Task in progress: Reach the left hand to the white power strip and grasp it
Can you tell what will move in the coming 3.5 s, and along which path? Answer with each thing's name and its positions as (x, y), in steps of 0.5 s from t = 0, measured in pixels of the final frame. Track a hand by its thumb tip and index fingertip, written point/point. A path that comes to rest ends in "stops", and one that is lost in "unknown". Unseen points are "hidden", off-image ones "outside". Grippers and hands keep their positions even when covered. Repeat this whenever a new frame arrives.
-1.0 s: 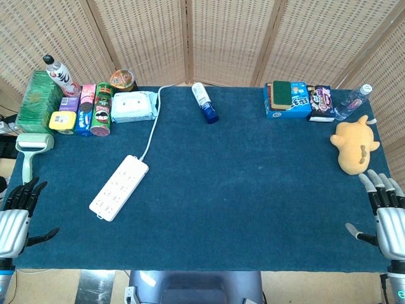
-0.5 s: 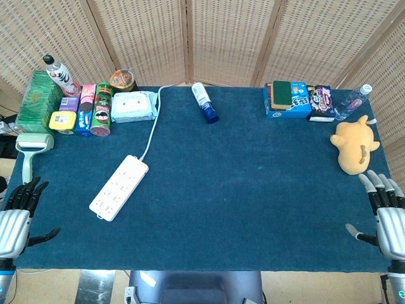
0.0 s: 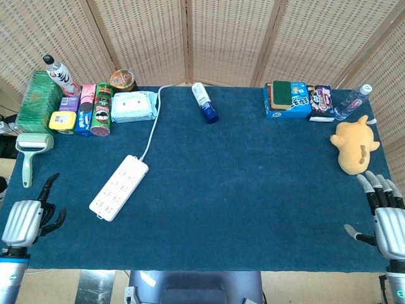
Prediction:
left robot hand: (65, 208)/(59, 174) (97, 185)/(103, 167) (116, 178)/(121, 166) (124, 176)/(128, 165) (127, 176)/(131, 166) (128, 177)/(132, 167) (127, 175)/(132, 165) (123, 170)/(127, 156)

